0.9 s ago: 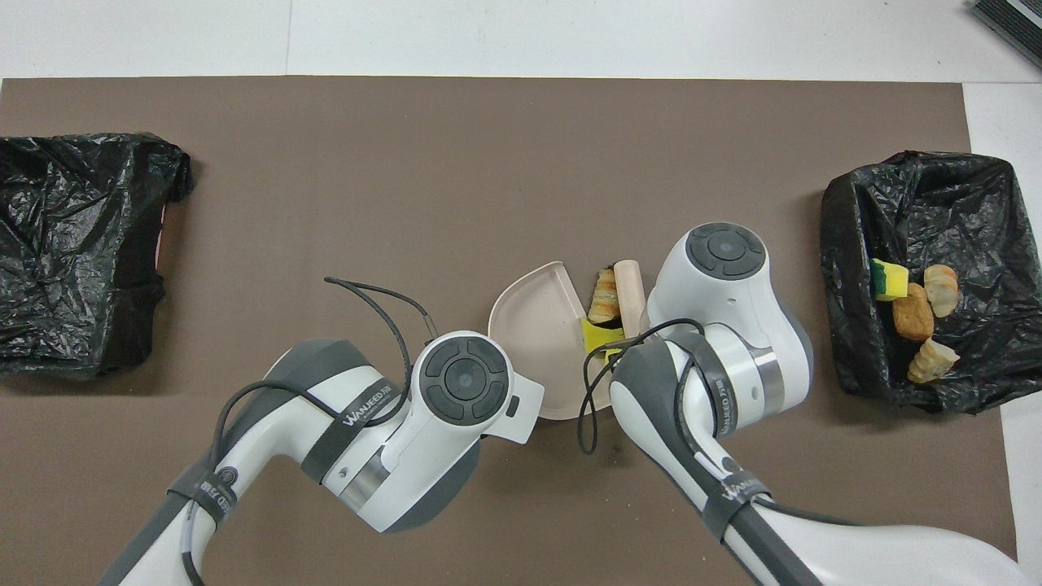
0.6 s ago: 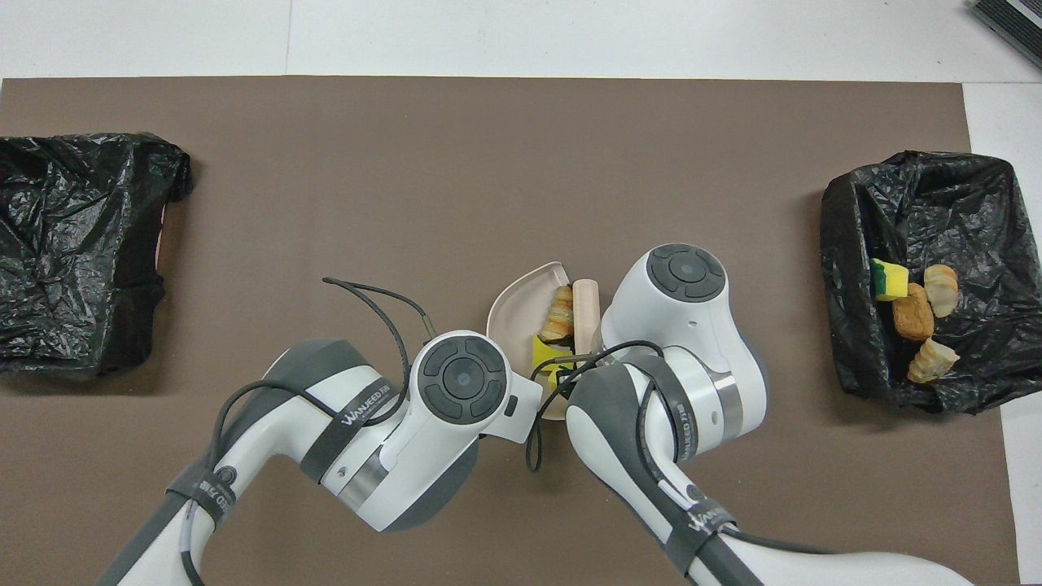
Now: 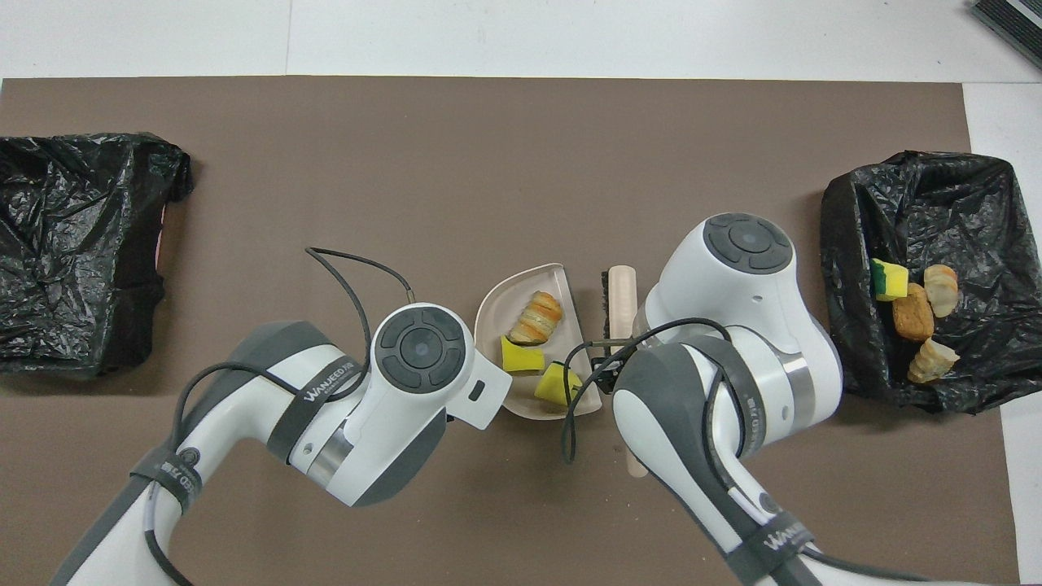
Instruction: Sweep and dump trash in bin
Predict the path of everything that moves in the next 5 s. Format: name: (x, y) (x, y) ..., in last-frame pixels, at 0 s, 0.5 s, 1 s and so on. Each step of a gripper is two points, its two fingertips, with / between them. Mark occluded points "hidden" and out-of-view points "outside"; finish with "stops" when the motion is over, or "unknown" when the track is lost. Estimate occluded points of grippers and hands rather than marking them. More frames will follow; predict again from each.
beige dustpan: (511, 345) (430, 326) (333, 315) (227, 311) (116, 286) (35, 249) (12, 258) (6, 238) (4, 196) (5, 176) (115, 224)
beige hand brush: (627, 368) (643, 383) (605, 420) (541, 468) (524, 491) stops
striped croissant piece: (536, 317) (456, 298) (366, 288) (266, 283) (146, 257) (32, 221) (5, 227) (28, 230) (50, 225) stops
yellow sponge piece: (523, 355) (437, 333) (339, 322) (234, 317) (115, 297) (10, 269) hidden hidden (26, 270) (26, 254) (26, 254)
notched yellow sponge piece: (558, 384) (474, 354) (377, 343) (275, 341) (159, 318) (47, 283) (11, 286) (14, 301) (15, 320) (13, 334) (13, 334)
robot's left gripper: (435, 381)/(429, 360) (359, 346)/(356, 323) (225, 324)/(226, 301) (114, 319)/(115, 295) outside outside outside outside outside outside outside
robot's right gripper: (634, 395)/(616, 395) (671, 409)/(652, 409) (608, 453)/(590, 454) (544, 509)/(526, 509) (547, 519)/(508, 521) (596, 478)/(525, 479) (704, 396)/(626, 403) (875, 316)/(793, 335) (1009, 291)/(925, 310) (1021, 278)/(931, 281) (1015, 280)/(925, 278)

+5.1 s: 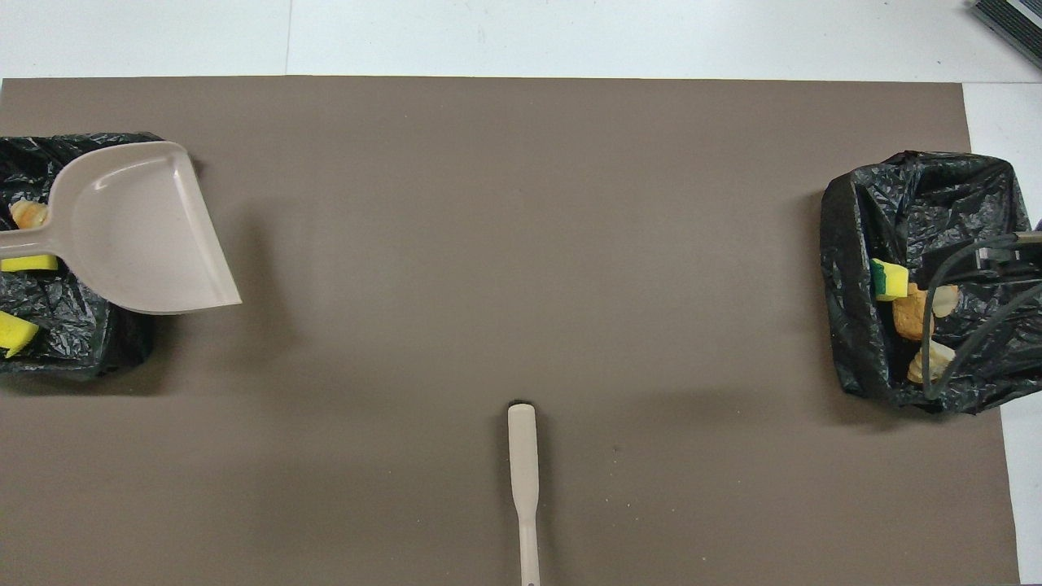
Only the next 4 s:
beige dustpan: (127, 230) (266, 220) (369, 224) (465, 237) (516, 248) (524, 260) stops
robot's left gripper: outside (192, 274)/(173, 257) (331, 288)/(308, 278) (477, 293)/(455, 295) (527, 310)/(505, 312) (534, 330)/(513, 331) (526, 335)/(487, 336) (451, 322)/(381, 322) (276, 311)/(192, 306)
robot's right gripper: (1016, 280)/(925, 278) (1027, 278)/(935, 276) (1040, 290)/(946, 285) (1024, 295)/(930, 292) (1014, 300)/(921, 300) (1010, 302)/(917, 304) (1003, 297)/(912, 302) stops

